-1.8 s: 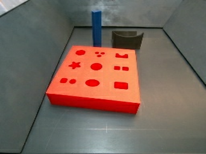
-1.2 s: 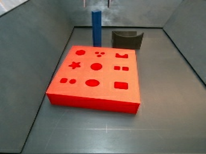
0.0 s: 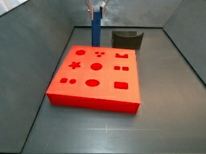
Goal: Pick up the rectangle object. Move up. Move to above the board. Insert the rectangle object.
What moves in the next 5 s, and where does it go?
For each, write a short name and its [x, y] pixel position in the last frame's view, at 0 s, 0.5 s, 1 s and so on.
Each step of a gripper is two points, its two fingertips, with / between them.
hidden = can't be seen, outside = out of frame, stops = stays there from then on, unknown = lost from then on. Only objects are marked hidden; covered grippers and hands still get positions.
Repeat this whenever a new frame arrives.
blue rectangular peg: [96, 31] [96, 29] [95, 24] [98, 13] [103, 6] [103, 2] [102, 0] [99, 0] [98, 0] [107, 17] [115, 28]
gripper: [102, 19]/[93, 20] [100, 18]/[92, 19] [101, 11]/[92, 12] outside outside outside outside outside outside outside [136, 11]/[115, 11]

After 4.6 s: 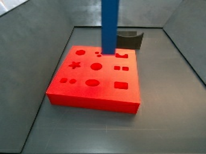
blue rectangular peg: [110, 21] [117, 29] [123, 38] [130, 47] [128, 49] [125, 52] [124, 55] [124, 55] [125, 54] [123, 58] [122, 61]
gripper: outside [139, 15]/[118, 15] [145, 26]/[124, 27] [142, 32]/[122, 32] [139, 36]/[120, 36] [137, 37]/[118, 38] [135, 41]/[116, 41] [136, 41]/[116, 41] [137, 40]/[117, 40] [135, 45]/[116, 45] [133, 48]/[115, 47]

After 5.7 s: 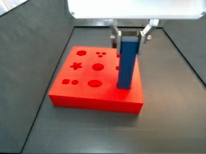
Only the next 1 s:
blue rectangular peg: [127, 66] [128, 71] [134, 74]
red board with shaped holes: [99, 80] [100, 79] [104, 79]
gripper: [138, 53]/[120, 53] [139, 60]/[122, 60] [144, 63]/[128, 63]

